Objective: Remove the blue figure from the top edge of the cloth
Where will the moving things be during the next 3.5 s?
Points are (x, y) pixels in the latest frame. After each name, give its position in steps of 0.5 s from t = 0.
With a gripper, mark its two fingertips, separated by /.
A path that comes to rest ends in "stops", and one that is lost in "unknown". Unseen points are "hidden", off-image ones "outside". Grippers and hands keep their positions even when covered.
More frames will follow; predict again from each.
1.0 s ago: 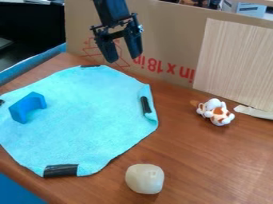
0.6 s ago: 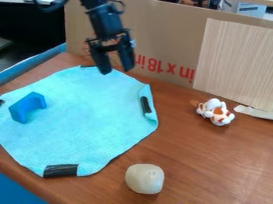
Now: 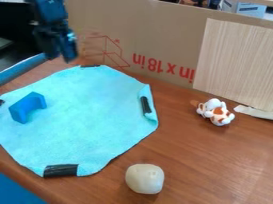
blue arch block: (27, 106) (27, 106) (27, 106) (29, 107) (32, 107) (63, 99) (107, 107) (169, 138)
black robot gripper: (52, 58)/(72, 60) (25, 68)/(37, 76) (23, 95)/(35, 105) (26, 99)/(34, 107) (29, 103)/(34, 109) (60, 96)/(64, 101) (104, 103)/(108, 108) (167, 134)/(171, 139)

